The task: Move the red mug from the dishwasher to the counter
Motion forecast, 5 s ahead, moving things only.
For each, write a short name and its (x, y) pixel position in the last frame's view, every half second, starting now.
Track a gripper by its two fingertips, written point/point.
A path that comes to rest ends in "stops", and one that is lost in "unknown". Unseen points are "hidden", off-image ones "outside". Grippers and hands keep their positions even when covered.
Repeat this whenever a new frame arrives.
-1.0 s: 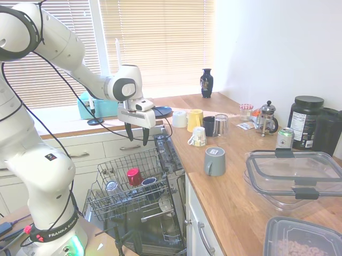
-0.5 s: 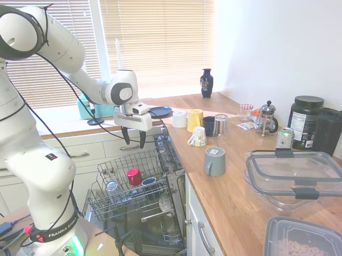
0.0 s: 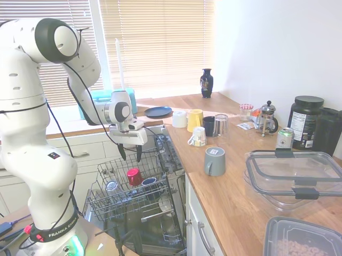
red mug: (134, 177) (134, 177) (134, 177) (135, 177) (136, 177) (135, 178) (134, 178) (135, 178) (135, 178) (135, 177) (133, 161)
gripper: (139, 160)/(126, 159) (136, 163)/(123, 165) (138, 171)/(126, 173) (139, 174)/(127, 176) (141, 174)/(130, 177) (143, 181)/(131, 183) (140, 179)/(128, 181) (141, 182)/(132, 183) (137, 183)/(133, 183) (134, 183)/(134, 184) (132, 169)/(131, 169)

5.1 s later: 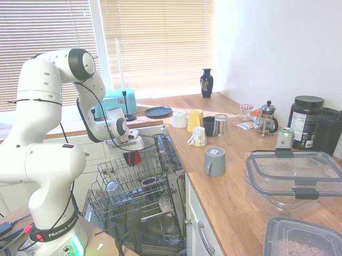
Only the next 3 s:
red mug: (133, 158) (144, 132) (158, 122) (168, 124) (176, 129) (180, 132) (181, 132)
gripper: (132, 165)/(132, 165) (142, 136)/(141, 136) (154, 127)/(154, 127) (163, 135)/(163, 134) (172, 136)/(172, 136) (175, 139)/(175, 138) (175, 140)/(172, 139)

